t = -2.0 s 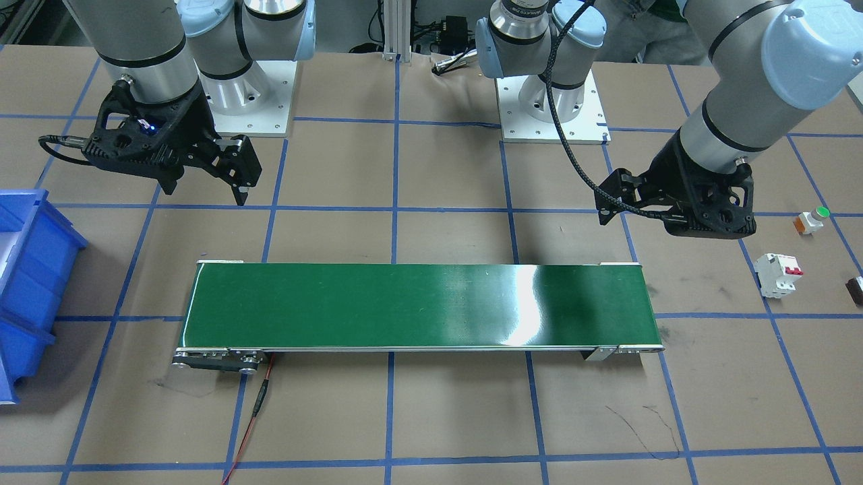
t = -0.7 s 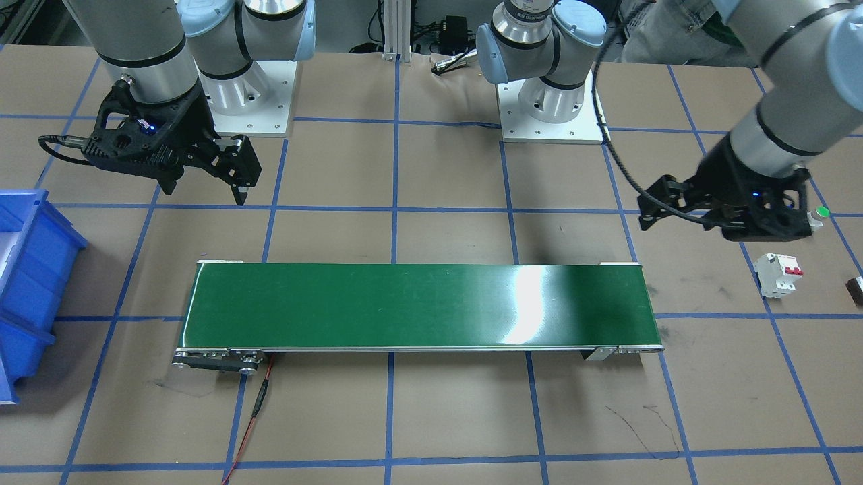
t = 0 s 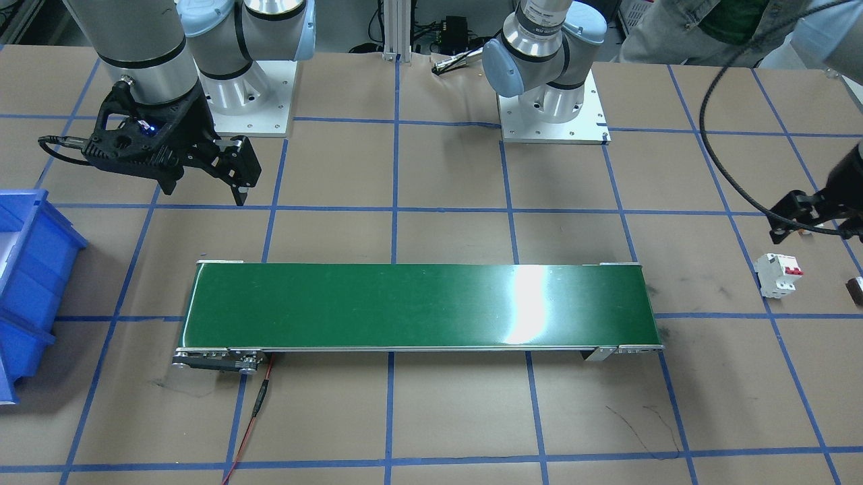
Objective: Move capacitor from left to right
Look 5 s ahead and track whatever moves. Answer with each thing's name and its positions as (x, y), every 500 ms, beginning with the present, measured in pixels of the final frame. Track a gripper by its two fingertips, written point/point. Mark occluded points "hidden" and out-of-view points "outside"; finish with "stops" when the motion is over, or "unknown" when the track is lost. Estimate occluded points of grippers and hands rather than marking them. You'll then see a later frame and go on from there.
robot's left gripper: (838, 236)/(775, 240) outside/(815, 237) outside/(836, 247) outside/(844, 252) outside/(849, 267) outside/(845, 281) outside/(840, 279) outside/(837, 279) outside/(843, 284) outside/(845, 294) outside/(840, 302)

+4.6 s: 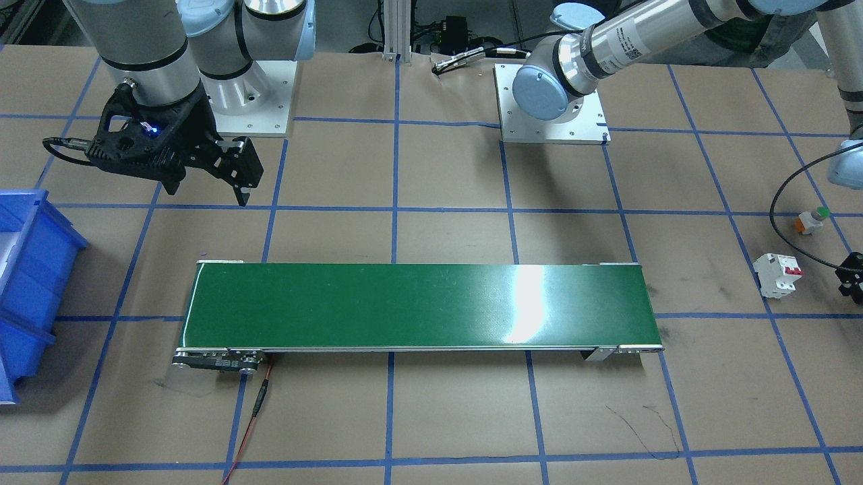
dark cylindrical capacitor: (856, 290) (856, 290) (856, 290) (856, 290) (856, 290) (856, 290) (855, 293) (856, 301) (856, 308) (818, 300) (737, 302)
robot's left gripper: outside/(844, 296) outside/(839, 302) outside/(838, 301) outside/(835, 300) outside/(840, 294) outside/(846, 294) outside/(848, 293) outside/(857, 295) outside/(850, 310) (828, 293)/(806, 295) (729, 301)/(707, 299)

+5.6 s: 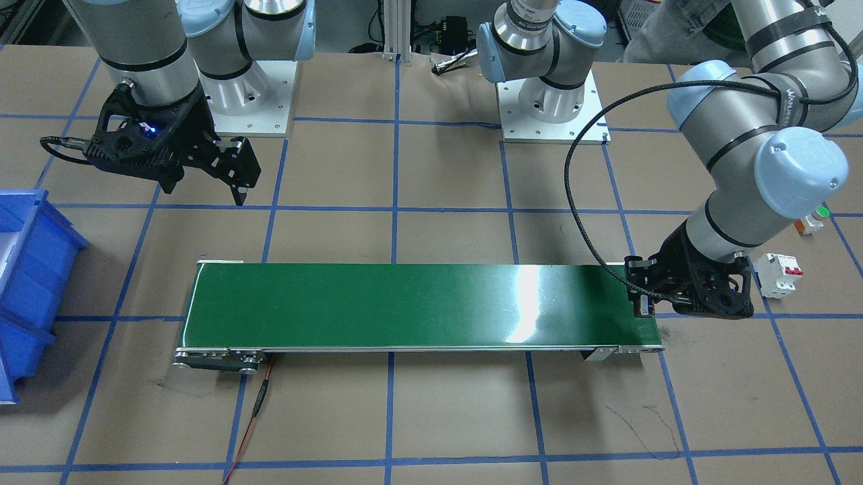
dark cylindrical capacitor: (643, 304) (638, 309) (633, 314) (629, 315) (626, 312) (623, 310) (612, 308) (595, 307) (581, 307) (567, 307) (553, 307)
robot's left gripper: (652, 298)/(633, 296) (639, 305)/(620, 303) (638, 312)/(619, 311) (637, 314)/(619, 313) (629, 311)/(611, 310) (627, 307)/(609, 306) (626, 305)/(607, 305) (644, 307)/(602, 306) (656, 300)/(605, 299) stops

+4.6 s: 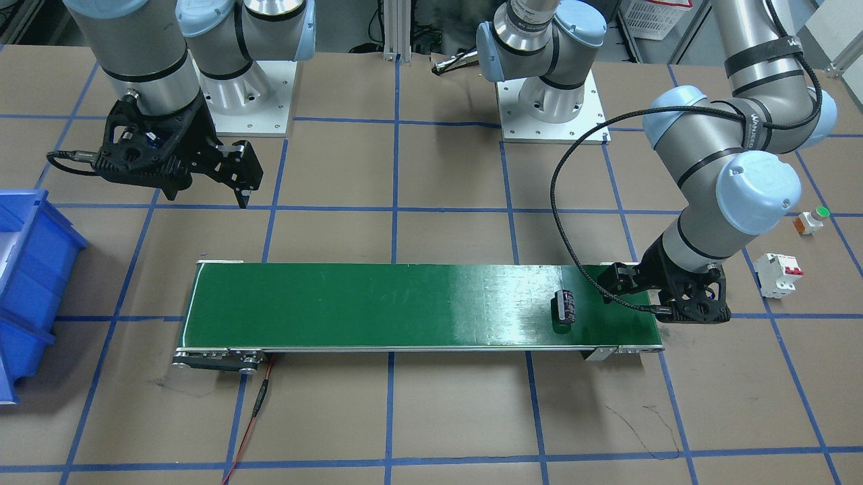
dark cylindrical capacitor: (565, 307) (551, 307) (537, 307) (523, 307) (508, 306) (494, 306) (481, 306) (468, 306) (453, 306) (436, 306) (420, 306)
robot's left gripper: (657, 300)/(606, 299) (662, 297)/(609, 296) (674, 263)/(618, 260) (682, 236)/(622, 231) (677, 235)/(617, 230) (674, 236)/(614, 230) stops
robot's right gripper: (243, 204)/(178, 196) (254, 210)/(191, 204) (265, 219)/(205, 215) (258, 246)/(199, 242) (271, 277)/(215, 277) (284, 288)/(229, 293) (293, 287)/(240, 293) (287, 289)/(234, 293) (289, 289)/(237, 294) (292, 289)/(242, 293) (295, 290)/(248, 294)

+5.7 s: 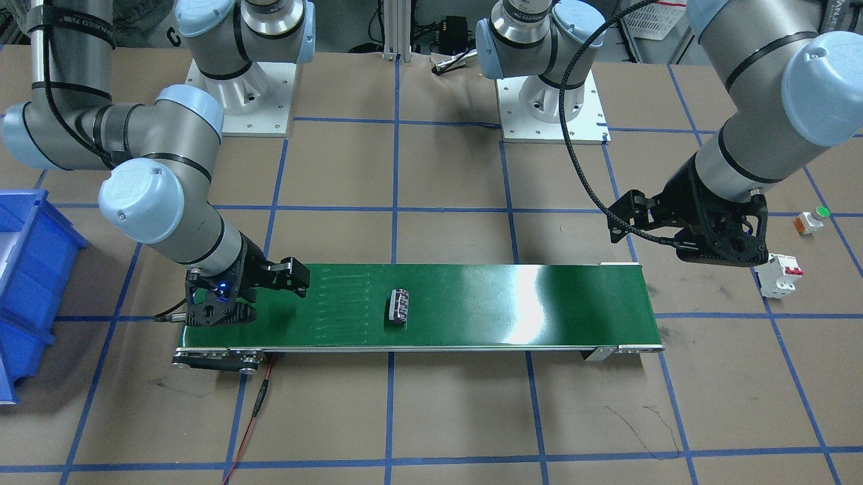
dark cylindrical capacitor: (398, 306) (382, 306) (366, 306) (351, 306) (336, 306) (318, 306) (299, 306) (281, 307) (258, 308) (233, 309) (203, 309)
robot's right gripper: (302, 290)/(257, 295) (302, 290)/(257, 295) (302, 291)/(257, 295) (302, 290)/(257, 295) (302, 291)/(257, 295) (302, 291)/(257, 295) (302, 290)/(257, 295) (302, 292)/(258, 296) (294, 294)/(266, 296) (285, 293)/(267, 295) (224, 294)/(203, 295)

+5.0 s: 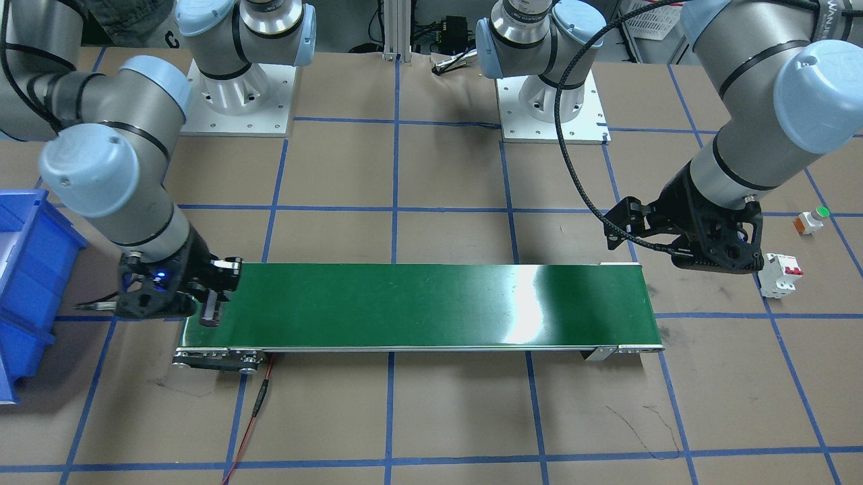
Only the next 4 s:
dark cylindrical capacitor: (210, 310) (117, 300) (23, 291) hidden hidden hidden hidden hidden hidden
robot's right gripper: (230, 294)/(209, 295) (134, 292)/(112, 294) (40, 278)/(16, 280) outside outside outside outside outside outside

